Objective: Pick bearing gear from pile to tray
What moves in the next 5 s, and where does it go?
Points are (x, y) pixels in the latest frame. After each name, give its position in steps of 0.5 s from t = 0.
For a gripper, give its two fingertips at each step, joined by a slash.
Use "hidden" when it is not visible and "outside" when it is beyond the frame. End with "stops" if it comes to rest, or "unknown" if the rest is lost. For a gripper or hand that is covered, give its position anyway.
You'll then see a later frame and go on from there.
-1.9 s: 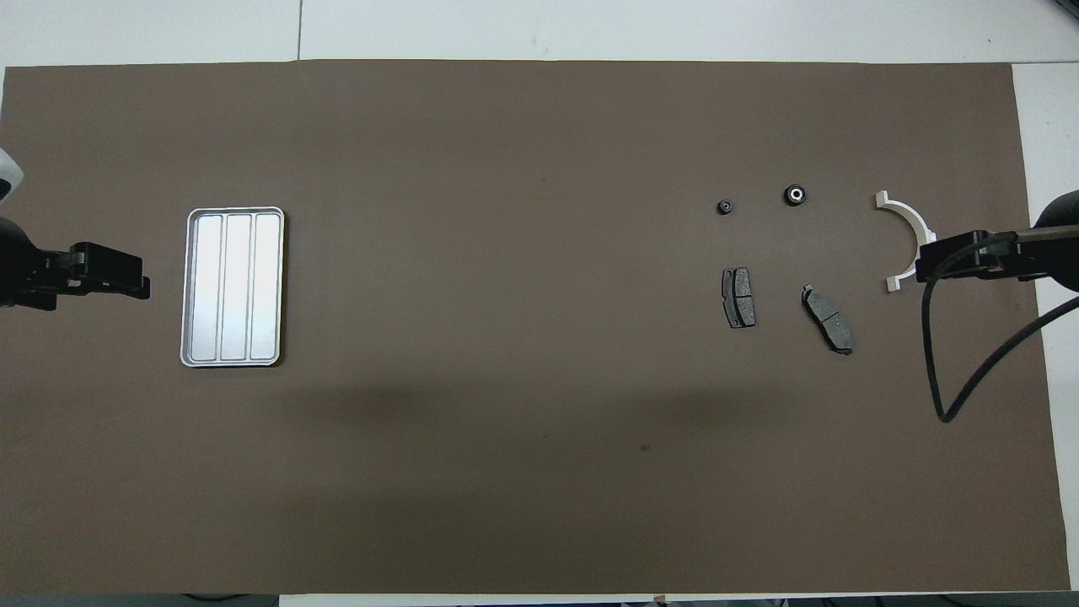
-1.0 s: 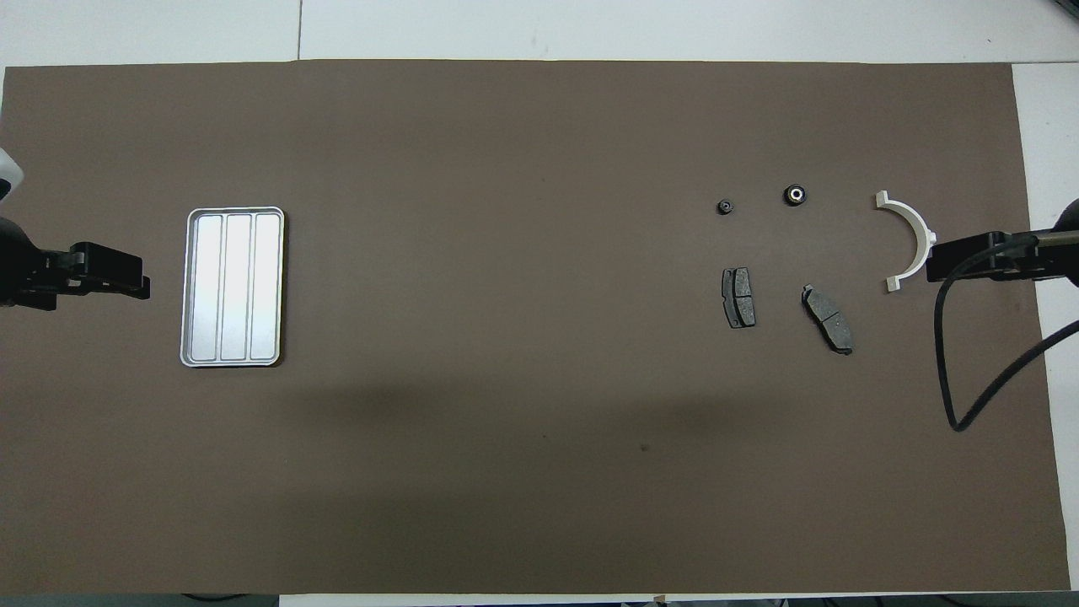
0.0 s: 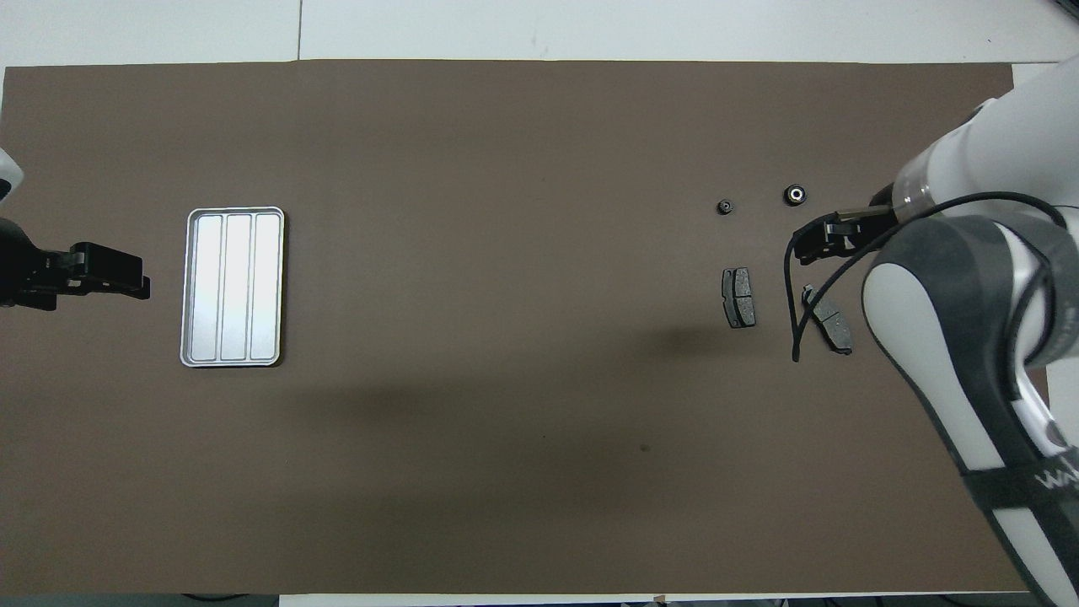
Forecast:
robot's right gripper: (882, 253)/(805, 255) (798, 226)/(735, 225) (767, 215)/(710, 213) (760, 213)/(704, 208) (752, 215)/(705, 209) (739, 210)/(713, 206) (734, 208)/(720, 206) (763, 209)/(747, 207) (702, 242)/(682, 238) (534, 289)/(517, 281) (488, 309)/(474, 301)

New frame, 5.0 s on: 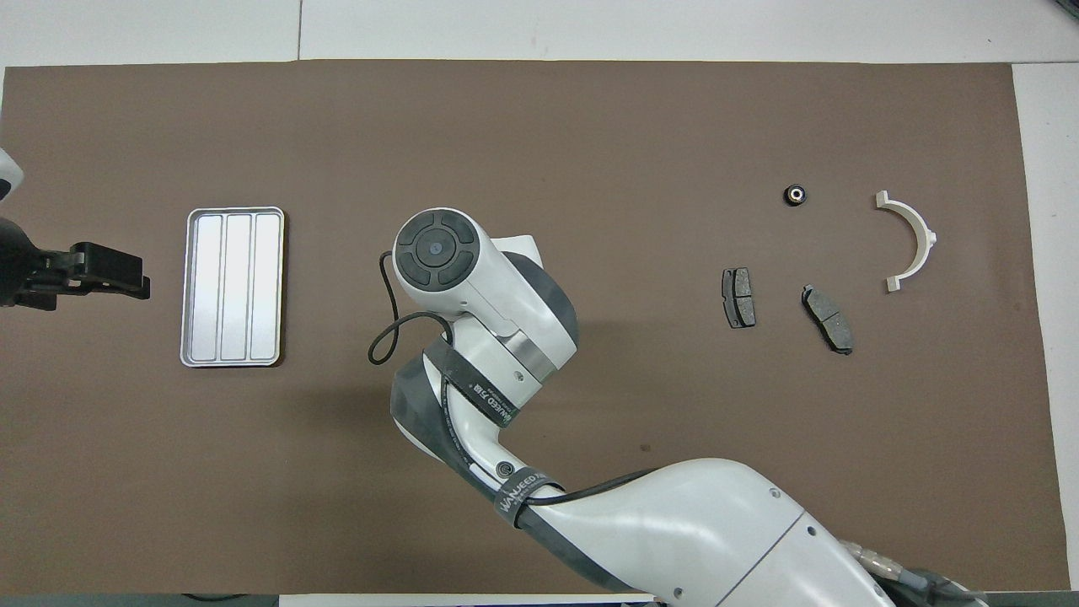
small black gear: hidden hidden hidden hidden (489, 303) hidden hidden hidden hidden hidden (264, 292)
robot's left gripper: (138, 287)/(50, 298) (144, 287)/(56, 298) (149, 282)/(61, 292) (269, 262)/(192, 280) (445, 269)/(384, 297) (524, 289)/(473, 319) (516, 285)/(471, 313) (509, 288)/(470, 311) (493, 296)/(481, 303) (397, 275)/(382, 281) (255, 287)/(239, 288)
robot's right gripper: (486, 309)/(472, 301) (489, 301)/(476, 294) (499, 309)/(480, 298) (624, 239)/(561, 215) (855, 182)/(779, 178) (875, 204)/(810, 199) (847, 201)/(788, 196) (827, 200)/(770, 192) (821, 200)/(770, 192) (805, 193)/(783, 190) (811, 203)/(788, 201)

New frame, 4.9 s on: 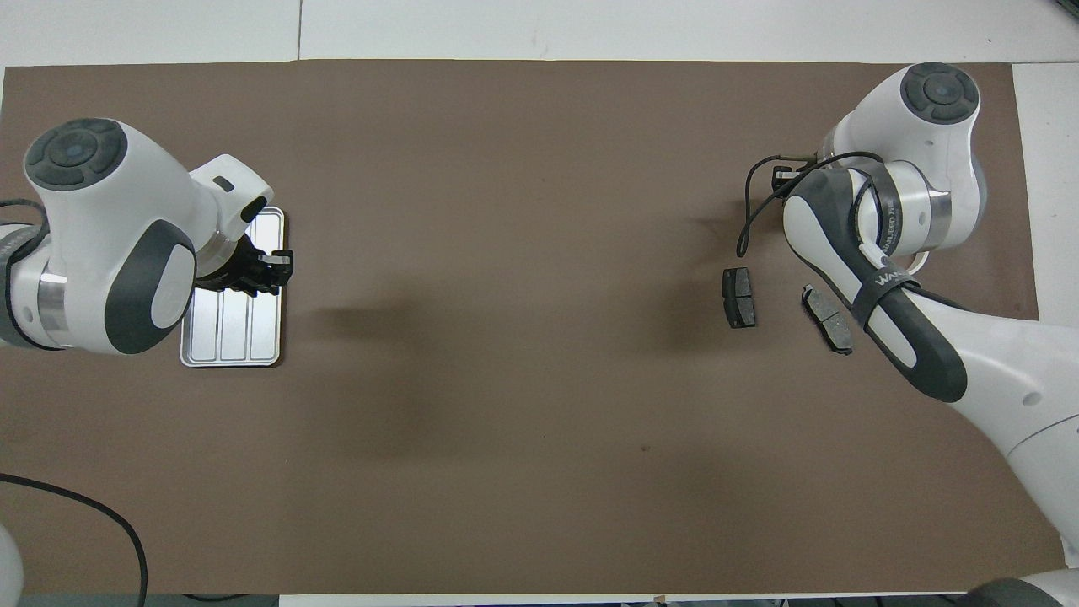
small black gear: (275, 287) (228, 312) (234, 329) (234, 329) (234, 329) (234, 329) (234, 329) (234, 329) (234, 329) (234, 329) hidden
robot's left gripper: (274, 284)/(257, 286) (230, 309)/(215, 310) (234, 328)/(219, 329) (239, 328)/(218, 329) (257, 298)/(209, 305) (345, 284)/(290, 300) (479, 294)/(427, 319) (520, 277)/(473, 302) (523, 291)/(479, 315) (513, 300)/(494, 310) (431, 267)/(410, 276)
robot's right gripper: (807, 202)/(785, 199) (767, 226)/(737, 224) (554, 297)/(529, 285) (518, 313)/(498, 302) (518, 310)/(499, 299) (575, 278)/(522, 248) (777, 186)/(706, 176) (851, 170)/(780, 170) (887, 156)/(813, 166) (956, 196)/(872, 203) (1023, 246)/(926, 253)

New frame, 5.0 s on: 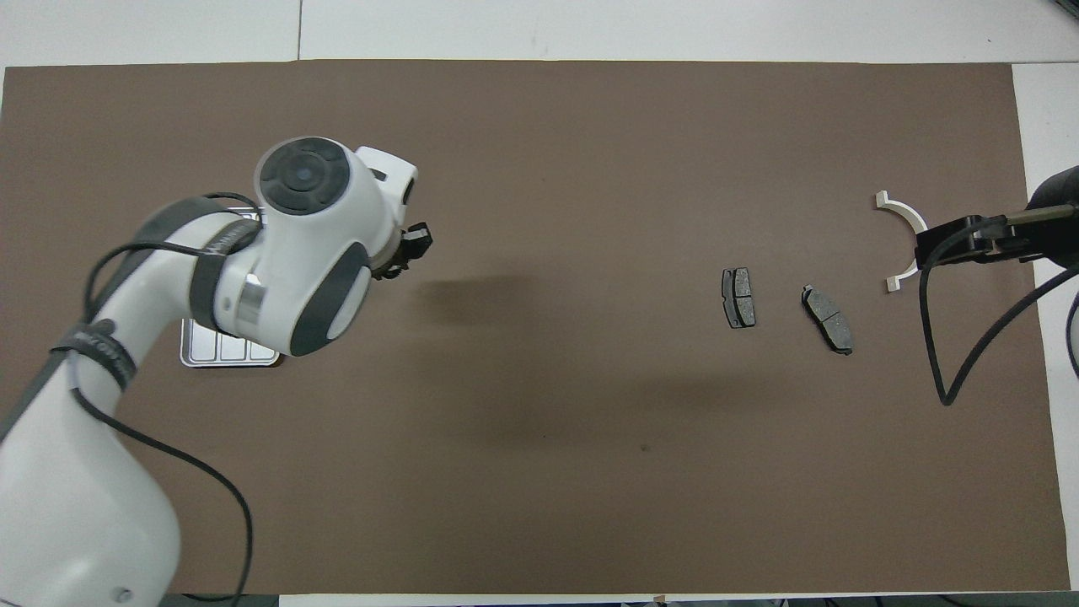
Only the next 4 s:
robot's left gripper: (410, 262)/(389, 271) (241, 250)/(217, 253) (241, 256)/(219, 258) (242, 263)/(219, 265) (236, 261)/(174, 267) (185, 279)/(109, 289) (149, 299)/(65, 310) (135, 281)/(48, 292) (129, 268)/(41, 279)
robot's right gripper: (1021, 249)/(925, 256) (995, 265)/(904, 271) (994, 260)/(903, 266) (995, 259)/(904, 265) (995, 259)/(904, 265) (996, 252)/(905, 258) stops

